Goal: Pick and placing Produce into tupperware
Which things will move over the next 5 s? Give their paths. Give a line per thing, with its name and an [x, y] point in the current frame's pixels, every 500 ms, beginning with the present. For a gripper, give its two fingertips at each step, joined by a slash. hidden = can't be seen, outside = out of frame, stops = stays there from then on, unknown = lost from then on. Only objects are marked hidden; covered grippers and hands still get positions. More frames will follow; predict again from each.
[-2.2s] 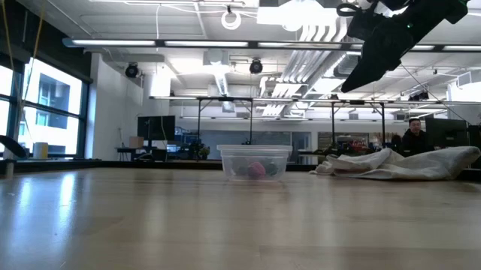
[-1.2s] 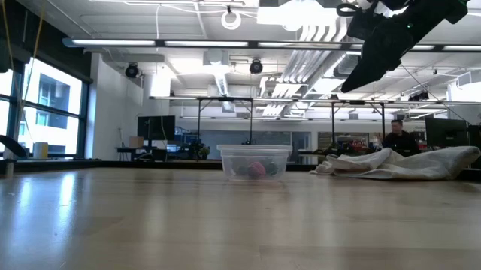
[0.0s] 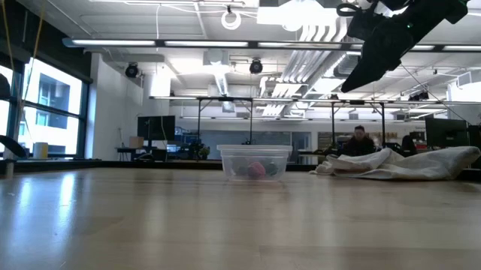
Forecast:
robot's left gripper: outside outside outside outside outside outside outside outside outside [275, 67]/[274, 67] [264, 137]/[260, 139]

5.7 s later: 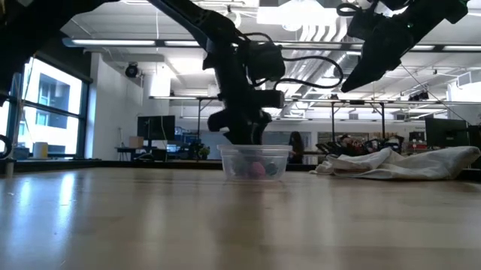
small red strawberry: [251, 163] [251, 169] [251, 172] stops
robot's left gripper: [258, 162]/[253, 165] [257, 168]/[252, 170] [258, 168]/[252, 170] [258, 167]/[250, 170] [250, 131]/[243, 131] [230, 81]/[225, 79] [202, 9]/[200, 7] outside outside outside outside

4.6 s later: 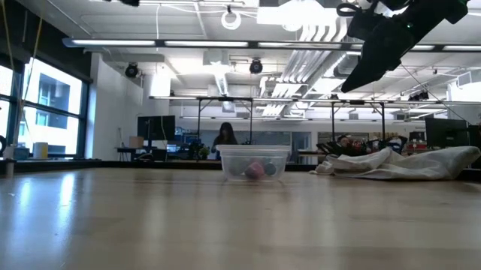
robot's left gripper: outside outside outside [110, 18]/[111, 18] [128, 55]/[128, 54] [132, 72]/[132, 71] [131, 73]/[132, 72] [131, 73]/[132, 72] [131, 74]/[131, 74] [130, 84]/[131, 83] [130, 84]/[131, 84]
robot's right gripper: [344, 90]/[342, 92] [344, 90]/[342, 92] [345, 91]/[341, 91] [322, 65]/[324, 72] outside outside outside outside outside outside [368, 40]/[367, 40]

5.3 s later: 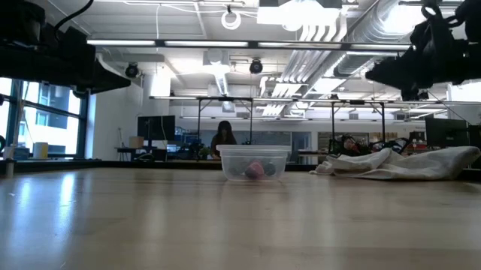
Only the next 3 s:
robot's right gripper: [364, 75]/[364, 75] [366, 92]/[366, 92] stops

